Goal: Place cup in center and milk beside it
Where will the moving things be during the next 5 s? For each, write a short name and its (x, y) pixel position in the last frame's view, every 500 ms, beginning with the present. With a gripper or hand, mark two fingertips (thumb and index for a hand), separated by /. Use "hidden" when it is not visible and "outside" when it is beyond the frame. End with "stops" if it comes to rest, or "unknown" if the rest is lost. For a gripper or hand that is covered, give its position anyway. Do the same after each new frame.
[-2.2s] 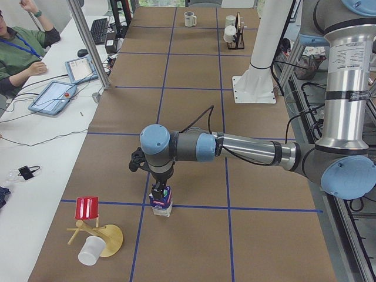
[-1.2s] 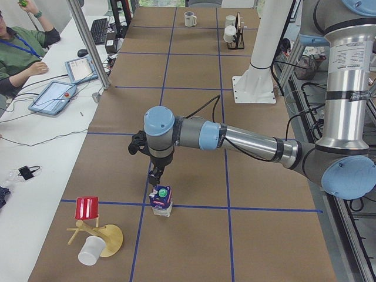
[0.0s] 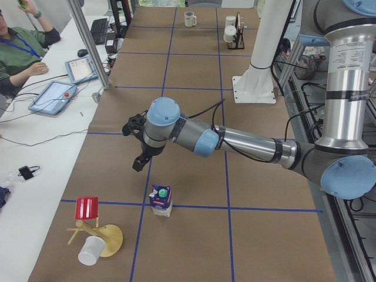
white mug: (190, 19) (190, 19) (190, 19) (187, 19) (183, 19) (180, 23) (181, 40) (182, 56) (184, 70) (186, 76) (189, 81)
green-handled stick: (29, 17) (29, 17) (28, 18) (28, 18) (27, 18) (26, 18) (23, 18) (20, 19) (19, 22) (24, 35) (29, 47)
hand on the right: (20, 7)/(19, 2) (19, 8)/(18, 3) (19, 9)/(18, 3) (19, 10)/(18, 4) (19, 11)/(18, 5) (20, 12)/(18, 6) (21, 14)/(19, 8) (22, 16)/(20, 10) (23, 21)/(22, 16) (27, 38)/(26, 37) (31, 55)/(30, 58)
robot's left gripper: (140, 169)/(154, 153) (139, 166)/(154, 151) (138, 164)/(153, 150) (137, 165)/(153, 151) (137, 167)/(153, 153) (138, 169)/(154, 154) (139, 171)/(154, 156) (139, 173)/(154, 158) (139, 175)/(154, 159) stops
robot's right gripper: (186, 5)/outside (189, 14)/(189, 9) (191, 20)/(191, 15) (192, 20)/(192, 18) (190, 19)/(190, 19) (177, 20)/(177, 20) (170, 37)/(170, 37) (173, 59)/(173, 59) (185, 74)/(185, 74) (189, 81)/(189, 80) (189, 83)/(189, 83)

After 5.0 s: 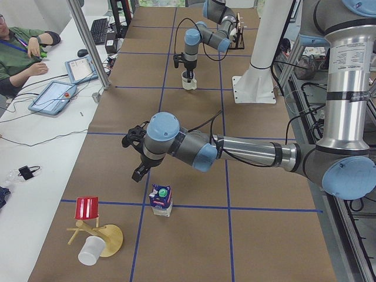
green-handled stick: (29, 47) (32, 47) (35, 48) stops
hand on the right: (31, 55)/(30, 58) (36, 57)/(36, 60) (41, 58)/(43, 62) (44, 60)/(46, 63) stops
robot's left gripper: (139, 178)/(154, 162) (139, 178)/(153, 162) (138, 178)/(153, 162) (137, 175)/(152, 160) (137, 175)/(152, 160) (138, 178)/(153, 163) (141, 192)/(154, 174) (144, 201)/(156, 182) (146, 202)/(156, 182) (151, 204)/(158, 185) (155, 202)/(160, 188)
robot's right gripper: (189, 83)/(189, 83) (188, 85)/(187, 80) (176, 72)/(175, 63) (157, 41)/(155, 33) (161, 13)/(158, 6) outside (190, 2)/outside stops

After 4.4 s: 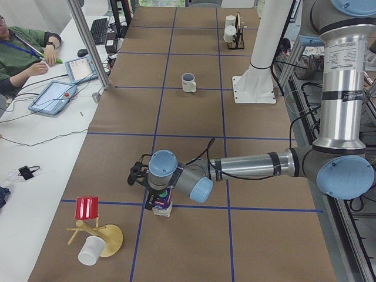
blue and white milk carton: (161, 201) (161, 201) (160, 200) (159, 197) (156, 180) (152, 157) (162, 130) (171, 104) (178, 90) (183, 88) (187, 87)
robot's left gripper: (150, 205)/(158, 185) (155, 202)/(160, 187) (157, 201)/(160, 190) (155, 198)/(159, 188) (152, 185)/(155, 176) (147, 152)/(150, 143) (149, 120)/(151, 113) (164, 91)/(165, 86) (180, 84)/(180, 79) (184, 82)/(184, 77) (184, 83)/(185, 78)

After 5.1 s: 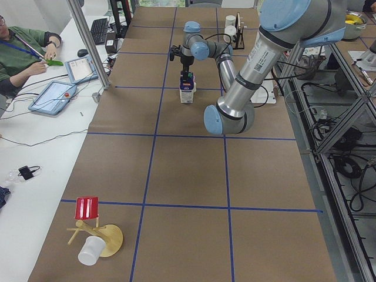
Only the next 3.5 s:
robot's left gripper: (184, 84)/(184, 76) (175, 79)/(178, 70) (152, 99)/(159, 88) (148, 159)/(156, 142) (165, 197)/(170, 178) (169, 199)/(174, 180) stops

